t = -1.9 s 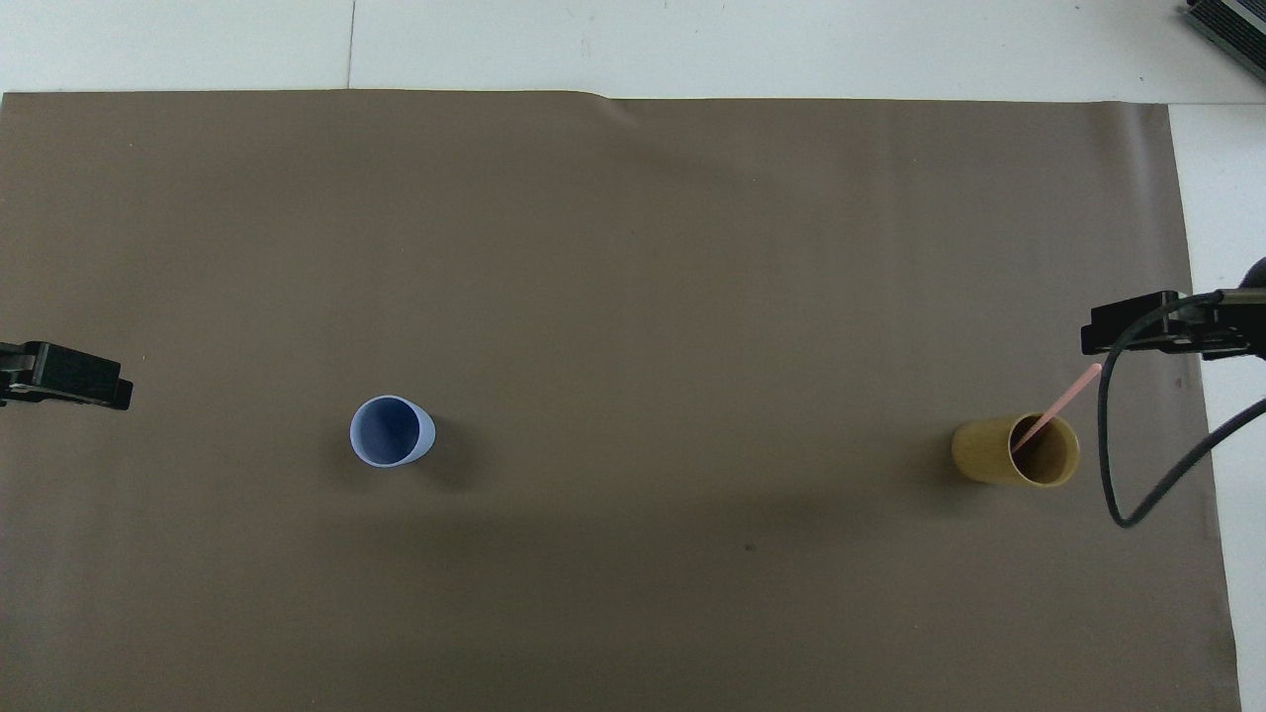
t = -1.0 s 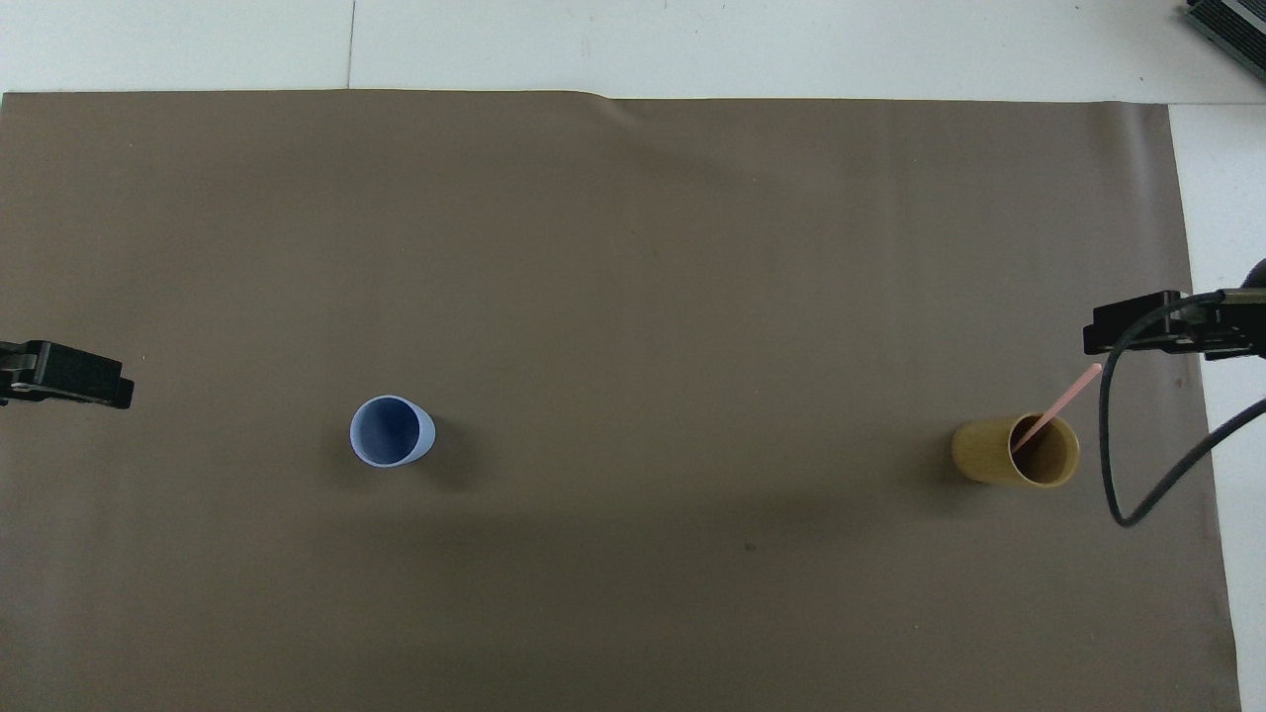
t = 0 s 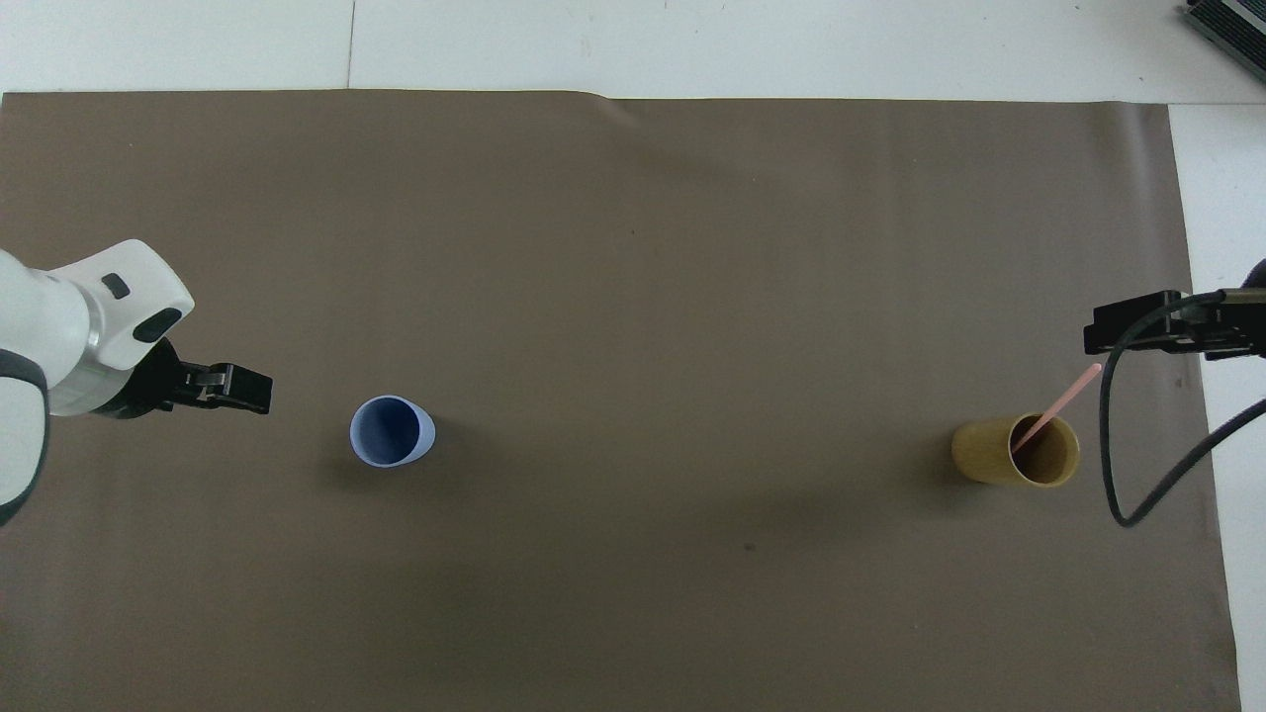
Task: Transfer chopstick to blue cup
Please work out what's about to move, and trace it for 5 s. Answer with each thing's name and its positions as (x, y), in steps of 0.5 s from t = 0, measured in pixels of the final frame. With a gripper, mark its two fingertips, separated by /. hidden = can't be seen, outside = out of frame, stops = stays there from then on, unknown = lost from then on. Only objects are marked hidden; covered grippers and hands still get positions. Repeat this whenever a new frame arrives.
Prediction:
blue cup: (392, 431) (392, 431) (392, 431) (392, 431) (392, 417) (442, 379) (617, 400) (638, 404) stops
pink chopstick: (1046, 417) (1046, 417) (1046, 417) (1046, 417) (1046, 417) (1046, 417) (1046, 417) (1046, 417) (1046, 417) (1043, 413) (1074, 392)
robot's left gripper: (251, 398)/(160, 396) (365, 412)/(284, 418) (388, 421)/(314, 431) (382, 422)/(324, 431) (358, 423)/(354, 423) (406, 382)/(402, 383) (581, 402)/(577, 402) (607, 406)/(603, 407) (617, 412)/(613, 413) (633, 408)/(596, 411) (598, 352)/(521, 367)
robot's right gripper: (1207, 345)/(1093, 340) (1207, 345)/(1093, 340) (1207, 345)/(1093, 340) (1207, 345)/(1093, 340) (1225, 346)/(1112, 338) (1207, 323)/(1100, 312) (1183, 331)/(1087, 319) (1154, 348)/(1071, 342) (1109, 378)/(1049, 374) (1074, 375)/(1067, 375) (1121, 347)/(1114, 347)

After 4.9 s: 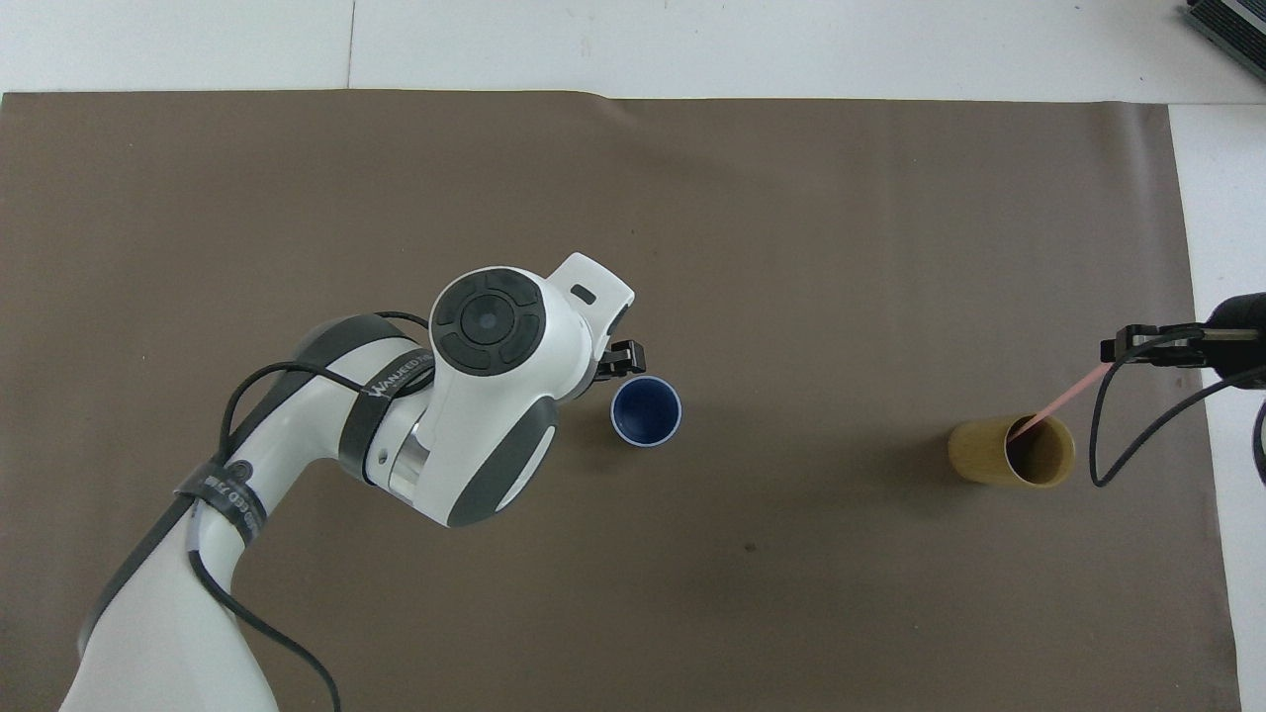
pink chopstick: (1068, 396) (1121, 363) (1000, 363) (840, 374) (710, 388) (669, 390) (667, 381) stops
robot's left gripper: (611, 363)/(535, 376) (431, 322)/(345, 329) (267, 322)/(176, 313) (174, 322)/(61, 309) (120, 325)/outside (128, 339)/(6, 327) (131, 355)/(11, 344) stops
robot's right gripper: (1113, 351)/(1106, 351) (1185, 307)/(1176, 308) (1062, 305)/(1053, 304) (877, 313)/(868, 311) (718, 354)/(709, 354) (692, 350)/(683, 350) (712, 354)/(663, 355) (801, 323)/(713, 315) (974, 319)/(879, 300) (1068, 309)/(968, 289) (1143, 308)/(1034, 291)

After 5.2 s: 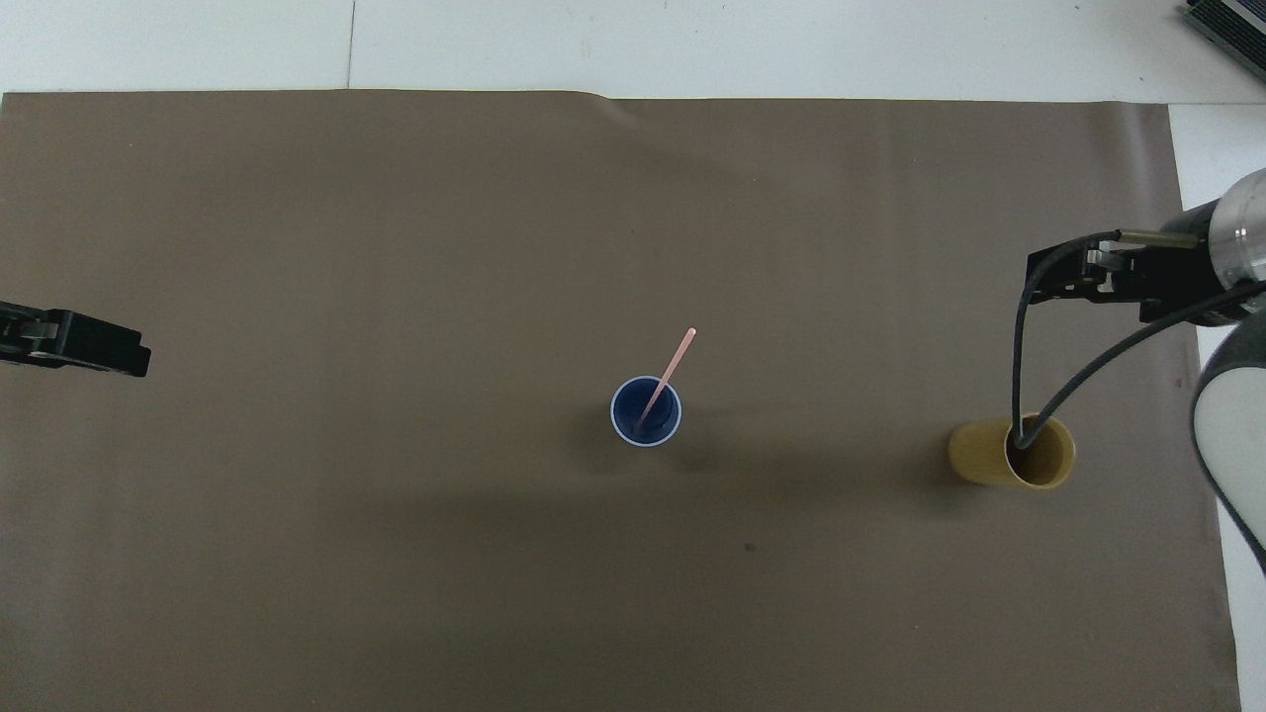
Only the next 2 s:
robot's right gripper: (1141, 308)/(1032, 291) (1141, 307)/(1031, 291) (1141, 302)/(1031, 287) (1185, 323)/(1072, 307) (1173, 326)/(1062, 312)

